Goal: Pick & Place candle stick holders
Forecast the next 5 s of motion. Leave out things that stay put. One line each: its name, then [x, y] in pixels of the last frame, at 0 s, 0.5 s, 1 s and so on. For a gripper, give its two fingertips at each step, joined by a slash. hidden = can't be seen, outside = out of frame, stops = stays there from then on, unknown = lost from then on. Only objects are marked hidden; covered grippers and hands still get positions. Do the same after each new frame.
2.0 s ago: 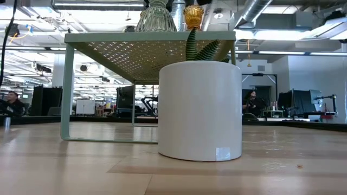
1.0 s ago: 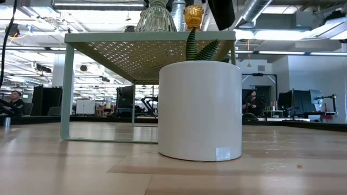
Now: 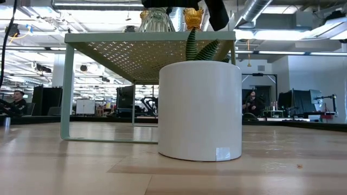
robot's left gripper: outside outside outside outside outside outside outside outside outside outside [142, 10]/[142, 10]
robot's right gripper: [145, 4]/[145, 4] outside outside outside outside outside outside outside outside outside [250, 11]/[250, 11]

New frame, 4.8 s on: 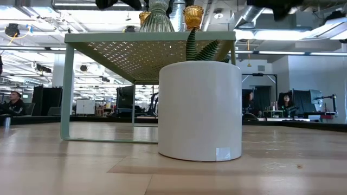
amber glass candlestick holder: [147, 25] [147, 25] [147, 25] [147, 25] [147, 25] [147, 25] [146, 25] [144, 24] [142, 23] [137, 22] [133, 23]
robot's left gripper: [138, 8]/[138, 8] [145, 5]/[145, 4] outside outside outside [135, 14]/[142, 4] [138, 27]/[146, 17] [140, 26]/[145, 19] [139, 25]/[143, 19] [134, 27]/[138, 21] [129, 29]/[133, 23]
robot's right gripper: outside [250, 11]/[250, 11] [249, 13]/[249, 13] [250, 13]/[250, 13] [250, 14]/[250, 14] [250, 14]/[250, 14] [250, 15]/[250, 15] stops

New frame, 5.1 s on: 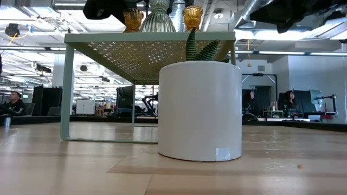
robot's left gripper: [129, 28]/[133, 23] [129, 20]/[131, 16] [127, 7]/[129, 3] outside outside [68, 1]/[67, 1] [68, 2]/[67, 1] [69, 8]/[68, 8] [69, 4]/[68, 4] outside outside
robot's right gripper: [250, 17]/[250, 17] [250, 17]/[250, 17] [250, 17]/[250, 17] [250, 17]/[250, 17] [257, 13]/[257, 13] [273, 13]/[273, 13] [274, 9]/[274, 9] [274, 9]/[274, 9] [276, 13]/[276, 13] [288, 5]/[288, 5] outside

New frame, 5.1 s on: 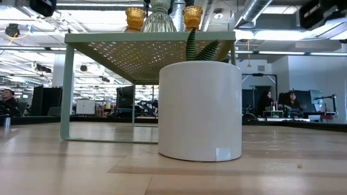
robot's left gripper: outside outside outside outside outside outside outside outside [28, 1]/[27, 0] [58, 17]/[57, 16] [87, 43]/[87, 43]
robot's right gripper: outside outside [302, 8]/[302, 8] [310, 26]/[310, 26] [329, 22]/[329, 22] stops

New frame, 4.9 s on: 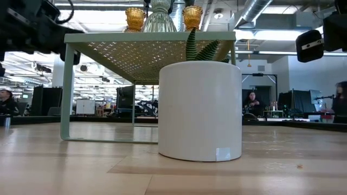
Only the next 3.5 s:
robot's left gripper: [84, 37]/[84, 37] [89, 61]/[88, 61] [88, 71]/[88, 71] [88, 73]/[88, 73] [88, 46]/[88, 46] [88, 39]/[88, 39] [88, 40]/[88, 39] [90, 49]/[90, 49]

